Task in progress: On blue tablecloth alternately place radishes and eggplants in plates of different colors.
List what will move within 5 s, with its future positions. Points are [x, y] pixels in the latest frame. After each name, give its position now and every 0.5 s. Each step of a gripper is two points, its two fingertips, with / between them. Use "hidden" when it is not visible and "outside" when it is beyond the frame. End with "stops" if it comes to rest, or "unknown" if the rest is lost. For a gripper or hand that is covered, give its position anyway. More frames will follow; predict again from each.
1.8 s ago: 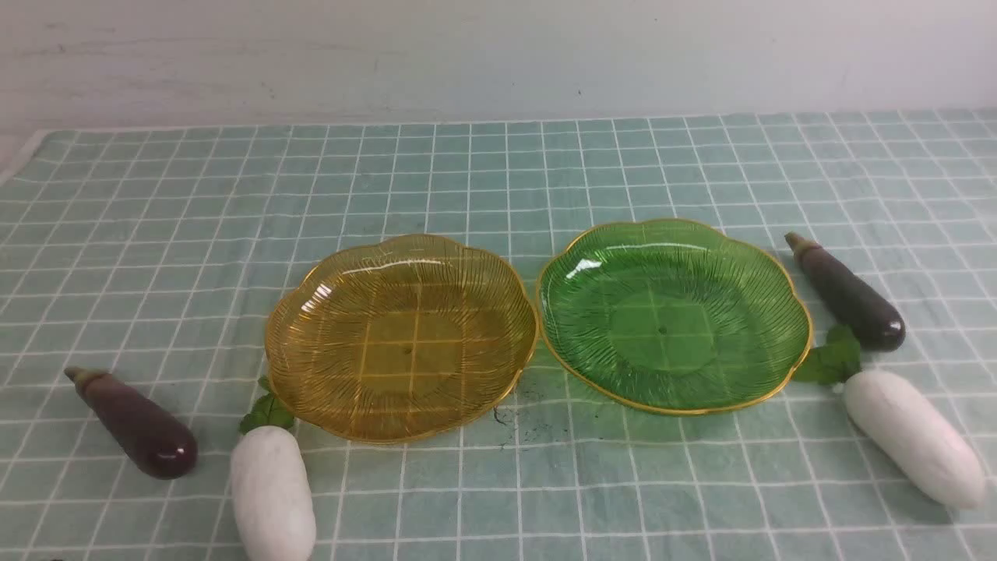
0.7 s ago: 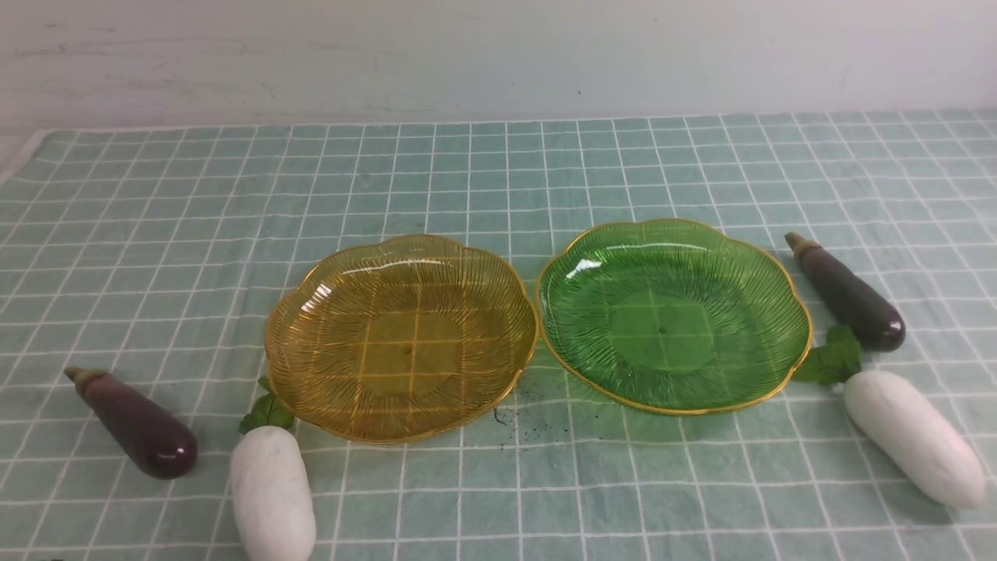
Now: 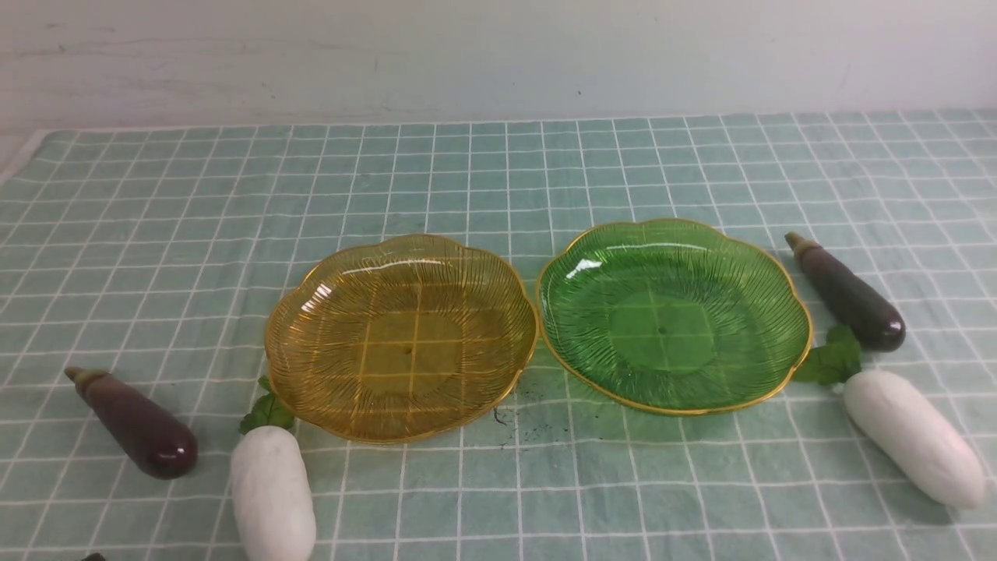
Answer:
white radish with green leaves: [907, 430] [907, 430] [907, 430] [904, 431] [901, 431] [897, 427] [885, 384] [777, 229] [676, 243] [646, 335] [671, 327]
robot's left gripper: outside [126, 530]/[126, 530] [108, 471]/[108, 471] outside outside outside outside outside outside outside [163, 471]/[224, 463]
robot's right gripper: outside outside outside [974, 448]/[981, 448] [900, 424]/[957, 415] [876, 470]/[941, 460] [899, 462]/[959, 455] [753, 249]/[796, 261] [659, 279]/[699, 277] [651, 321]/[703, 319] [745, 254]/[774, 251]

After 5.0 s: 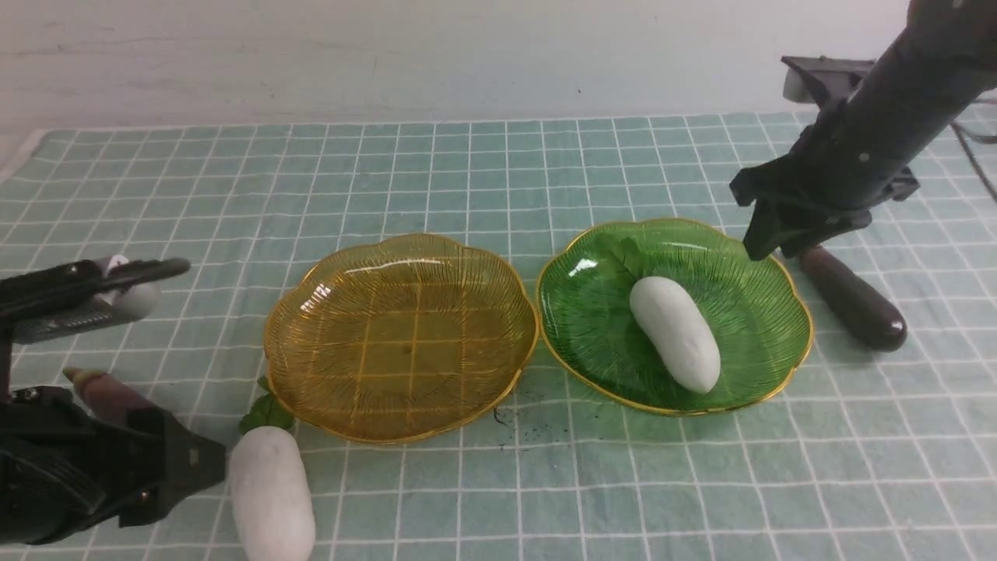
dark purple eggplant: [851, 296] [851, 296] [851, 296] [782, 284] [667, 263] [565, 252] [517, 280] [469, 308] [430, 330] stops
robot's left gripper: [163, 471]/[224, 463] [103, 491]/[170, 477] [104, 517]/[172, 502] [103, 525]/[171, 510] [103, 527]/[171, 512] [105, 523]/[173, 508] [112, 525]/[180, 509] outside/[177, 550] outside [222, 509]/[277, 489] [255, 512]/[304, 492]
robot's right gripper: [745, 254]/[774, 251] [896, 302]/[900, 301] [854, 296]/[884, 285] [838, 328]/[899, 303] [878, 242]/[926, 228] [475, 325]/[511, 307] [451, 342]/[496, 312] [516, 251]/[545, 224] [619, 218]/[619, 218] [919, 398]/[919, 398] [985, 451]/[985, 451]

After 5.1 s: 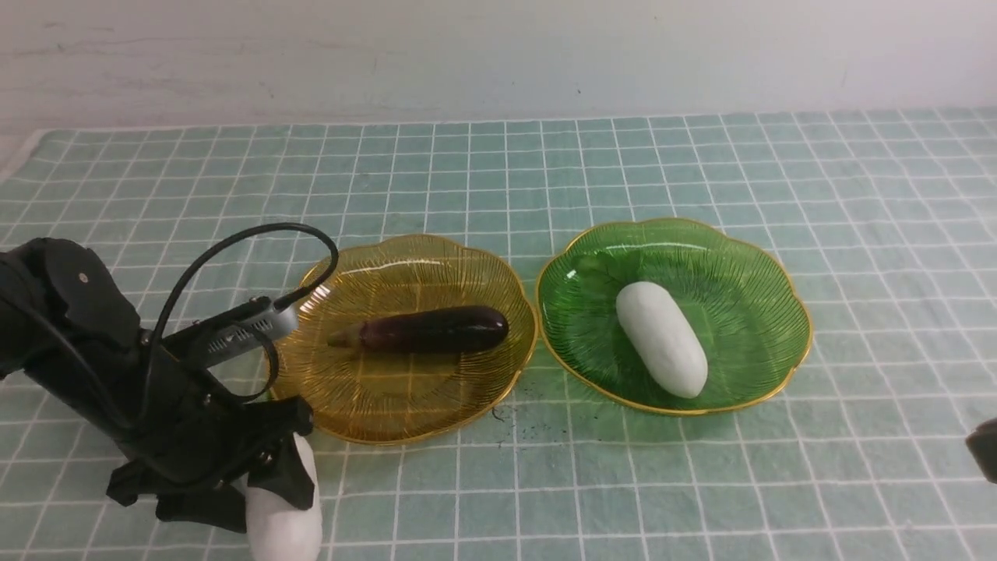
white radish with green leaves: [661, 333] [661, 333] [661, 333] [672, 330] [689, 322] [677, 326] stops
white radish with green leaves: [282, 491] [373, 452] [512, 357] [605, 324] [625, 340] stops
purple eggplant: hidden [135, 425] [135, 425] hidden [135, 425] [135, 425] [135, 425] [135, 425] [172, 381] [217, 325] [297, 282]
robot's left gripper: [254, 518]/[302, 500] [265, 541]/[320, 532] [512, 348]/[564, 341] [592, 314]/[640, 302] [568, 255]/[592, 248] [349, 165]/[349, 165] [108, 417]/[111, 416] [69, 400]/[116, 380] [105, 450]/[164, 416] [86, 447]/[138, 428] [279, 331]/[323, 320]
robot's right gripper: [985, 451]/[985, 451] [985, 451]/[985, 451] [991, 460]/[991, 460] outside outside outside outside outside outside outside outside

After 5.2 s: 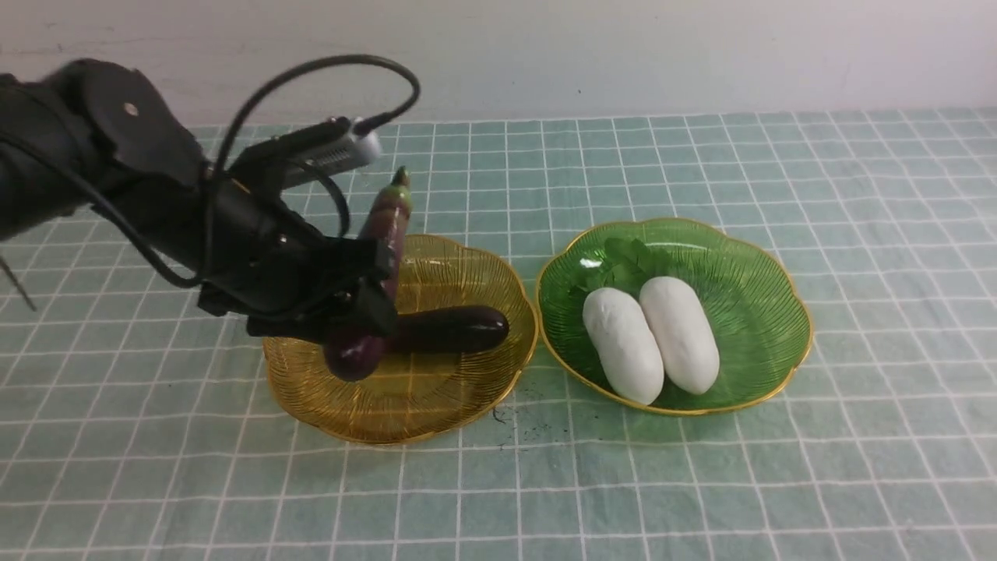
dark purple eggplant: [430, 330] [435, 321] [441, 311] stops
purple eggplant: [369, 284] [354, 319] [339, 355] stops
robot's left gripper: [345, 332]/[388, 324] [363, 375]/[419, 365] [377, 309]/[423, 302] [397, 320]/[397, 320] [392, 343]/[392, 343] [390, 349]/[390, 349] [368, 351]/[368, 351] [293, 276]/[293, 276] [117, 151]/[117, 151] outside [19, 410]/[20, 410]
robot's right gripper: outside outside outside outside [989, 547]/[989, 547] outside outside outside outside outside outside

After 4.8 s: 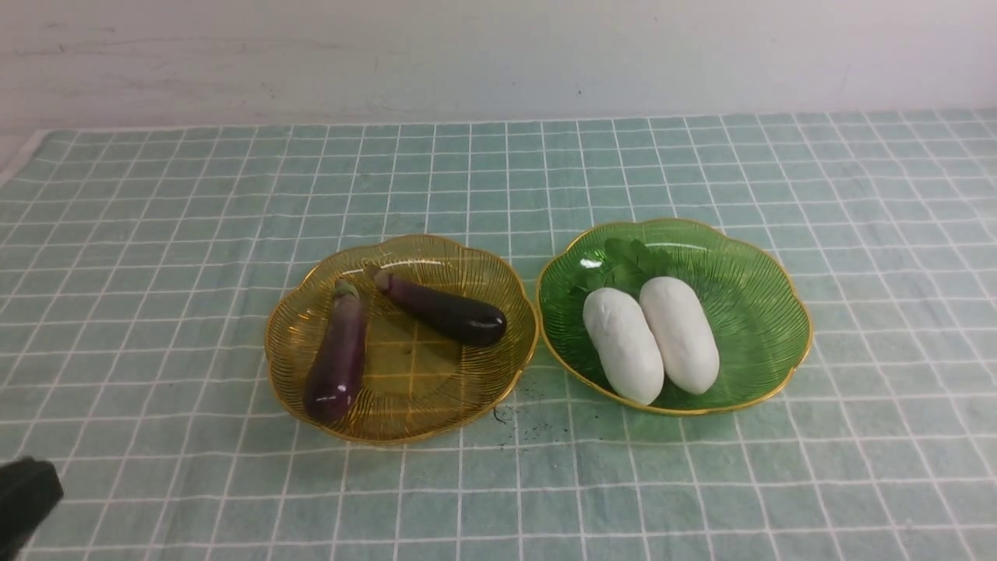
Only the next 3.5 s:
robot's left gripper: [46, 481]/[46, 481] [28, 409]/[29, 409] [64, 541]/[64, 541] outside stops

